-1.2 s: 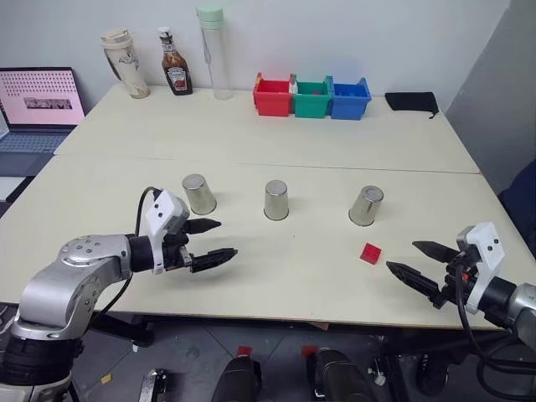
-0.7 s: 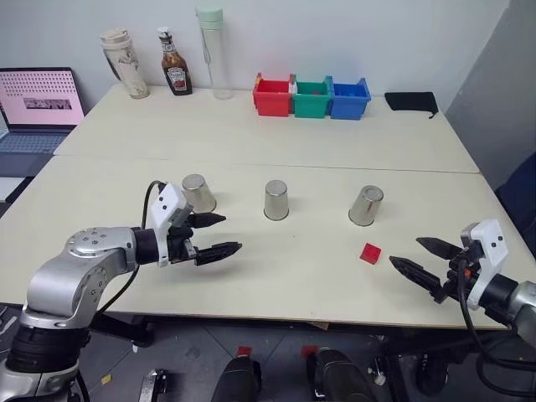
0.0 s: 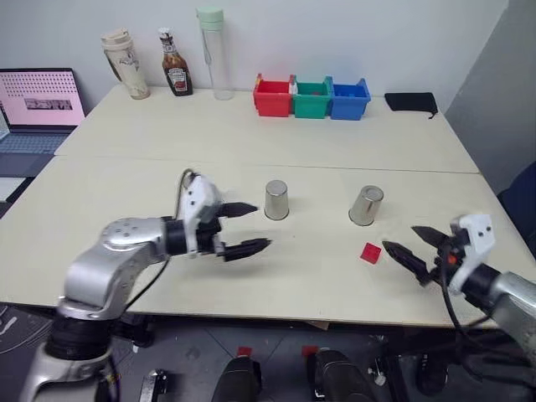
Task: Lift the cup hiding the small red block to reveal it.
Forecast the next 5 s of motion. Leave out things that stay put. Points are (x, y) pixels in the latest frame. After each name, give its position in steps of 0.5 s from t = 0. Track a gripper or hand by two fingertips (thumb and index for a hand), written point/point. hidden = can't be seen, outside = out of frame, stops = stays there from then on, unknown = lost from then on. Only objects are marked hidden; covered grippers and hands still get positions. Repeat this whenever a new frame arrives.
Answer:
steel cup: (366, 206) (369, 222) (374, 242) (372, 234) (368, 217) (348, 203) (283, 199) (283, 199) (278, 175) (267, 160) (260, 174)
steel cup: (276, 200) (276, 200) (276, 200) (277, 200) (278, 200) (297, 200) (369, 204) stops
small red block: (370, 253) hidden hidden hidden hidden hidden hidden hidden hidden (286, 203) (286, 203)
left gripper: (259, 209)/(272, 241) (250, 211)/(270, 241) (220, 221)/(247, 243) (217, 221)/(245, 242) (217, 219)/(246, 240) (219, 214)/(247, 235) (232, 203)/(259, 223) (273, 187)/(298, 206) (267, 168)/(293, 177) (254, 157)/(279, 157) (247, 174)/(274, 177)
right gripper: (382, 242)/(410, 227) (379, 245)/(409, 231) (381, 259)/(413, 245) (378, 260)/(409, 246) (377, 256)/(409, 243) (373, 255)/(403, 239) (356, 264)/(380, 234) (353, 273)/(377, 241) (358, 268)/(383, 237) (360, 261)/(388, 232) (359, 261)/(386, 233)
hand on the left: outside outside (388, 257)/(355, 255) (363, 244)/(333, 241) (320, 227)/(296, 221) (315, 202)/(298, 194) (430, 156)/(430, 147) outside outside outside outside

